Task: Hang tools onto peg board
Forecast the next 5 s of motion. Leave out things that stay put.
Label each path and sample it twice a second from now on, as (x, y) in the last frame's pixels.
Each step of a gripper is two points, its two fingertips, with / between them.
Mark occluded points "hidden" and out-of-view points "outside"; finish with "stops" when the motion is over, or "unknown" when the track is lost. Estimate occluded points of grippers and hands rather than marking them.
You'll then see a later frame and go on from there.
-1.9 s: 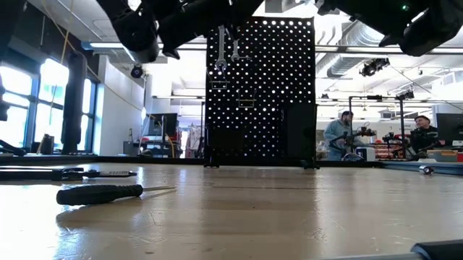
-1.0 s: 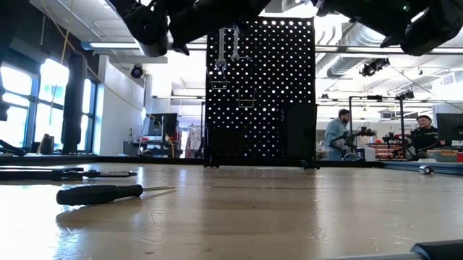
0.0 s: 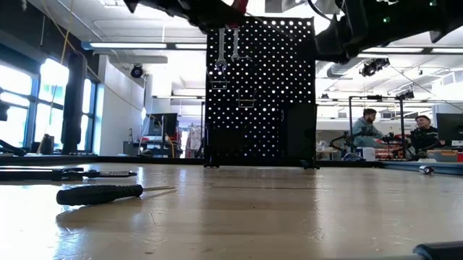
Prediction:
red T-handle hex key: (253, 14) (248, 60) (248, 63) (249, 66) (250, 66) (250, 66) (266, 61) (300, 52) (303, 64) (292, 94) (293, 107)
robot's left gripper: (244, 23)/(244, 22) (236, 63)/(236, 62) (235, 70)/(235, 70) (238, 67)/(237, 67) (240, 65)/(240, 64) (240, 65)/(240, 64) (231, 50)/(229, 48) (206, 37)/(204, 34) (208, 59)/(204, 55) (207, 60)/(203, 55) (192, 75)/(186, 69)
robot's right gripper: (296, 50)/(297, 54) (270, 17)/(272, 23) (243, 40)/(246, 42) (242, 42)/(244, 43) (243, 45)/(245, 47) (244, 46)/(244, 47) (260, 44)/(261, 44) (303, 35)/(304, 35) (305, 48)/(306, 48) (294, 80)/(295, 80) (295, 95)/(298, 96)

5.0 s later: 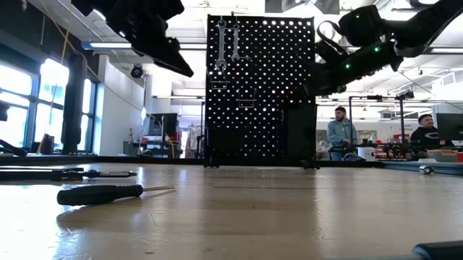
black clamp: hidden hidden hidden hidden hidden hidden (3, 167) (4, 168) (4, 170) (19, 170) (82, 156)
black wire stripper pliers: (67, 174) (67, 174) (67, 174) (67, 174) (67, 174) (67, 174) (67, 174) (67, 174) (67, 174) (72, 174) (93, 172)
robot's left gripper: (192, 75)/(186, 69) (164, 96)/(153, 91) (107, 124)/(85, 117) outside outside outside (52, 125)/(52, 125) outside outside outside (67, 157)/(44, 165)
robot's right gripper: (295, 95)/(298, 96) (295, 69)/(299, 71) (306, 47)/(301, 55) (307, 52)/(298, 59) (295, 67)/(287, 73) (294, 63)/(286, 70) (297, 57)/(288, 65) (303, 61)/(293, 69) stops

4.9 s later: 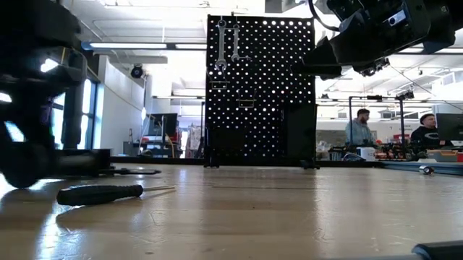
black clamp: (64, 163) (157, 126) (176, 99) (196, 73) (206, 64) (211, 67) (213, 69) (211, 72) (205, 79) (202, 82) (201, 85)
robot's left gripper: (43, 163)/(14, 172) (149, 123)/(137, 129) (202, 94)/(198, 103) (203, 75)/(202, 85) (206, 70)/(206, 78) (211, 69)/(211, 78) (212, 72)/(212, 80) (208, 73)/(208, 83) (206, 76)/(205, 86) (204, 76)/(202, 88) (200, 75)/(199, 89)
robot's right gripper: (302, 60)/(292, 68) (303, 61)/(292, 69) (313, 82)/(303, 89) (314, 86)/(305, 93) (314, 87)/(304, 93) (315, 86)/(305, 92) (320, 84)/(309, 90) stops

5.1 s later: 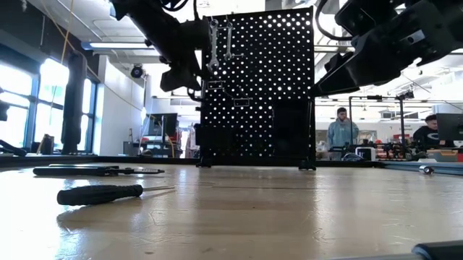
black wire stripper pliers: (96, 171) (96, 171) (96, 171) (96, 171) (96, 171) (96, 171) (96, 171) (96, 171) (129, 131) (162, 91) (170, 14)
robot's left gripper: (201, 74)/(199, 88) (193, 64)/(192, 77) (182, 72)/(180, 84) (160, 120)/(154, 130) (138, 146)/(126, 157) (117, 132)/(104, 138) (90, 147)/(67, 150) (71, 165)/(48, 168) (73, 183)/(68, 184) (143, 111)/(138, 110) (156, 4)/outside
robot's right gripper: (320, 88)/(309, 93) (317, 105)/(313, 104) (316, 112)/(318, 107) (294, 107)/(297, 105) (292, 116)/(296, 114) (294, 121)/(298, 118) (294, 122)/(299, 120) (289, 117)/(293, 116) (287, 105)/(290, 106) (296, 96)/(296, 99) outside

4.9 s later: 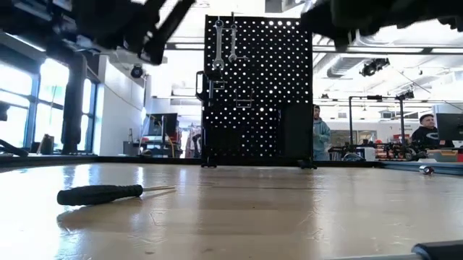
black wire stripper pliers: (168, 16) (179, 6) (206, 4) (216, 4) (222, 4) (238, 9) (263, 26) (265, 52) (258, 75) (251, 84) (253, 83)
robot's left gripper: (155, 17)/(147, 12) outside outside outside outside outside (229, 38)/(223, 32) (205, 94)/(193, 85) (198, 93)/(172, 78) stops
robot's right gripper: (300, 13)/(294, 24) outside outside outside outside outside outside (258, 17)/(258, 17) (252, 47)/(252, 47) (237, 50)/(237, 50) (242, 57)/(242, 57)

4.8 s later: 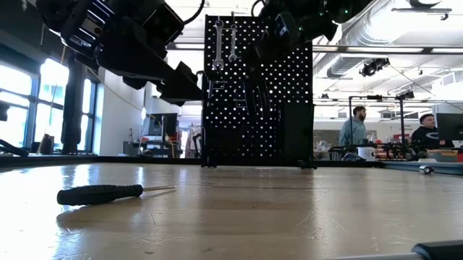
black wire stripper pliers: (254, 82) (253, 86) (251, 90) (252, 92) (254, 92) (252, 96) (251, 99) (250, 101) stops
robot's left gripper: (201, 96)/(172, 77) (201, 95)/(174, 77) (201, 98)/(174, 80) (201, 99)/(174, 82) (200, 101)/(173, 83) (200, 101)/(174, 84) (202, 100)/(176, 83) (202, 101)/(176, 84) (194, 111)/(168, 94) (188, 119)/(162, 101) (162, 131)/(128, 110)
robot's right gripper: (241, 57)/(241, 57) (240, 74)/(240, 74) (238, 69)/(238, 69) (240, 71)/(240, 71) (243, 69)/(243, 69) (243, 69)/(243, 69) (239, 81)/(239, 81) (238, 83)/(238, 84) (243, 82)/(244, 85) (251, 61)/(251, 64) (262, 31)/(260, 36)

